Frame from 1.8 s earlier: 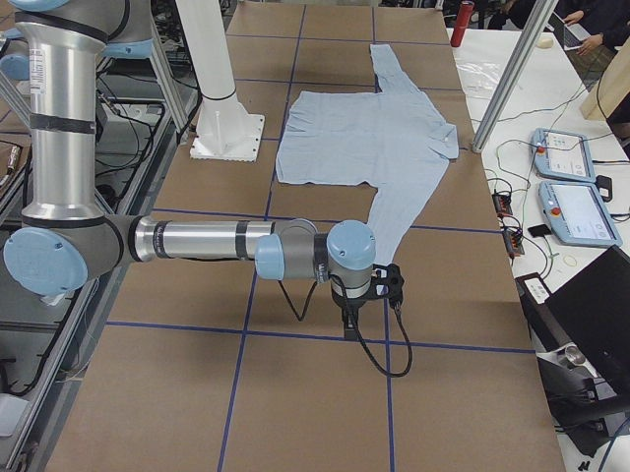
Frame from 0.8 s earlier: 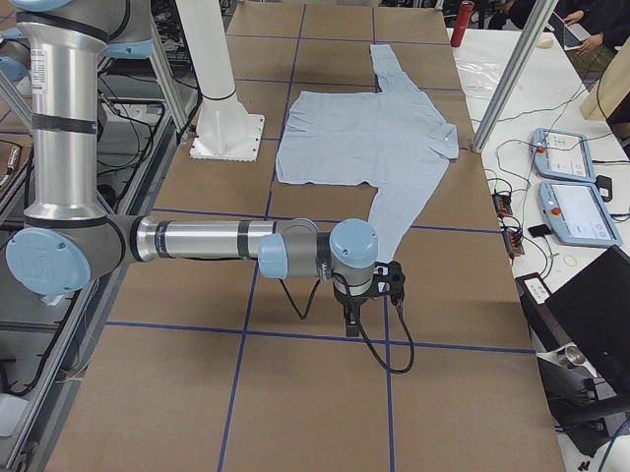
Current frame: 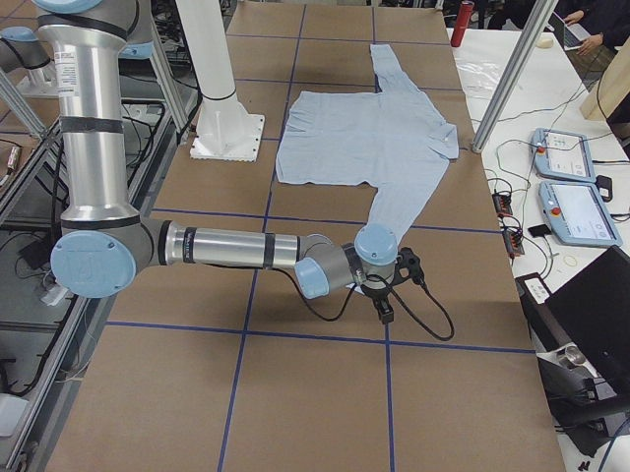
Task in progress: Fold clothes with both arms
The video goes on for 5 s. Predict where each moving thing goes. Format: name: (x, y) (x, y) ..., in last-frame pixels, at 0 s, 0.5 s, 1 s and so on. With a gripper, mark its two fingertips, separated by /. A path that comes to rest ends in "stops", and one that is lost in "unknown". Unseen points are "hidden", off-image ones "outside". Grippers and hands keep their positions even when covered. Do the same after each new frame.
robot's right gripper: (370, 286)/(382, 316) (374, 285)/(390, 310) (367, 282)/(384, 304) (368, 287)/(379, 303) (375, 290)/(376, 290) (383, 271)/(383, 271) (386, 212)/(386, 212) (385, 162)/(385, 162) (398, 121)/(398, 121) (400, 105)/(400, 105) (390, 99)/(390, 99)

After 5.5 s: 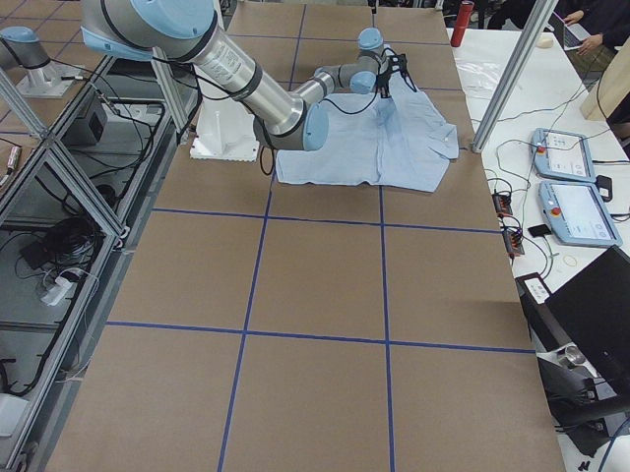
robot's left gripper: (379, 6)/(372, 14) (379, 6)/(372, 14) (379, 6)/(372, 14) (379, 6)/(373, 14) (379, 10)/(376, 18) (372, 29)/(374, 36) (373, 35)/(375, 42) (374, 36)/(377, 42) (375, 39)/(377, 44) stops
robot's right gripper: (387, 97)/(387, 97) (392, 103)/(392, 104) (394, 95)/(394, 97) (395, 75)/(397, 91) (389, 83)/(389, 100) (384, 97)/(384, 113) (378, 108)/(378, 125) stops

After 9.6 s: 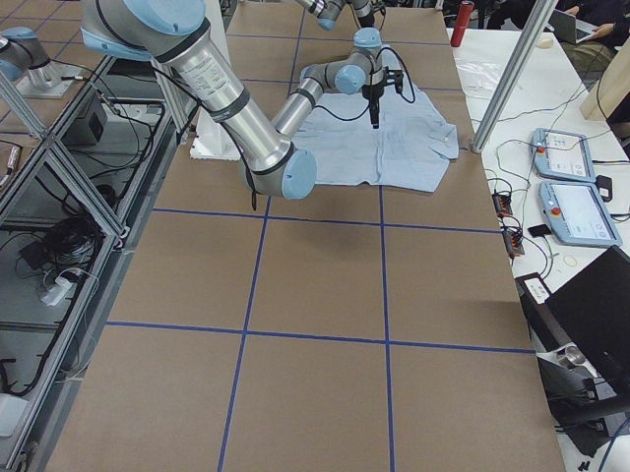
robot's left gripper: (373, 42)/(375, 47) (373, 42)/(375, 48) (372, 43)/(374, 48) (373, 45)/(374, 47) (376, 45)/(376, 45) (387, 41)/(387, 41) (397, 55)/(397, 55) (395, 86)/(395, 86) (394, 119)/(394, 119) (388, 131)/(389, 131) (367, 147)/(373, 149)
robot's right gripper: (375, 111)/(376, 128) (375, 112)/(376, 129) (375, 113)/(375, 130) (375, 114)/(375, 130) (375, 114)/(375, 131) (372, 120)/(373, 137) (370, 141)/(373, 157) (371, 160)/(376, 177) (369, 167)/(375, 185) stops

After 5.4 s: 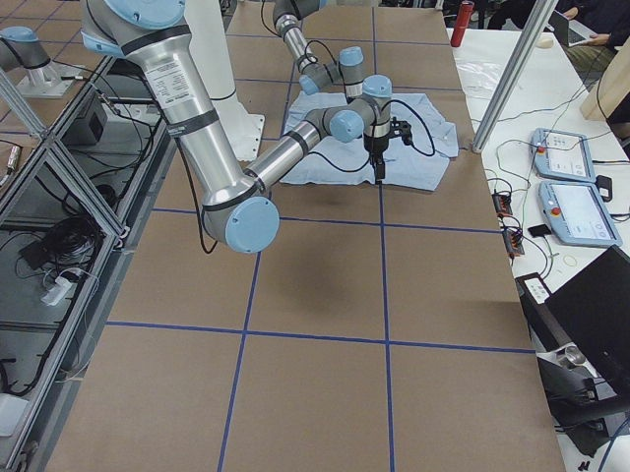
robot's left gripper: (360, 139)/(370, 143) (350, 110)/(356, 116) (343, 82)/(345, 89) (342, 77)/(343, 84) (342, 75)/(343, 82) (342, 74)/(343, 80) (342, 74)/(343, 80) (342, 74)/(344, 80) (342, 75)/(344, 81) (335, 74)/(337, 82) (313, 83)/(314, 92)
robot's right gripper: (372, 165)/(378, 183) (351, 153)/(353, 171) (318, 149)/(318, 166) (297, 161)/(297, 177) (288, 169)/(288, 184) (286, 175)/(286, 186) (285, 179)/(284, 188) (284, 181)/(284, 186) (285, 179)/(285, 179) (289, 168)/(289, 168) (293, 161)/(293, 161)

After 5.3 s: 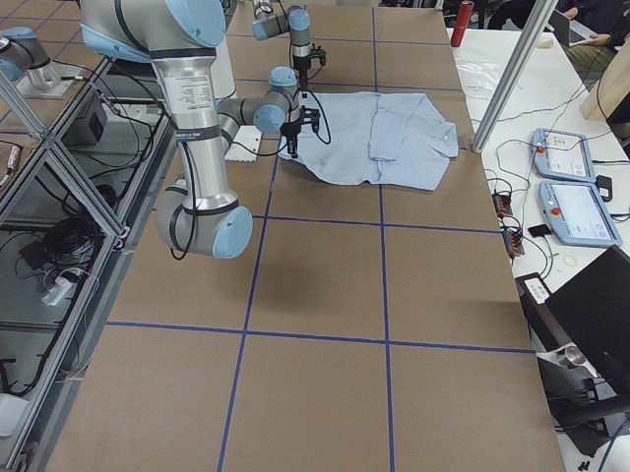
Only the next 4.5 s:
light blue long-sleeved shirt: (369, 139) (370, 139) (370, 139) (370, 139) (371, 139) (371, 139) (373, 139) (375, 139) (381, 138) (387, 137)
robot's left gripper: (304, 88)/(305, 98) (301, 89)/(302, 98) (302, 90)/(302, 98) (303, 91)/(303, 98) (303, 93)/(304, 98) (304, 95)/(305, 97) (307, 93)/(307, 93) (314, 89)/(314, 89) (321, 85)/(321, 85) (347, 66)/(347, 66)
robot's right gripper: (295, 158)/(295, 158) (297, 158)/(297, 158) (298, 158)/(298, 159) (299, 159)/(299, 159) (299, 160)/(299, 160) (300, 161)/(300, 161) (301, 160)/(301, 161) (313, 157)/(313, 157) (319, 154)/(319, 154) (337, 146)/(337, 146)

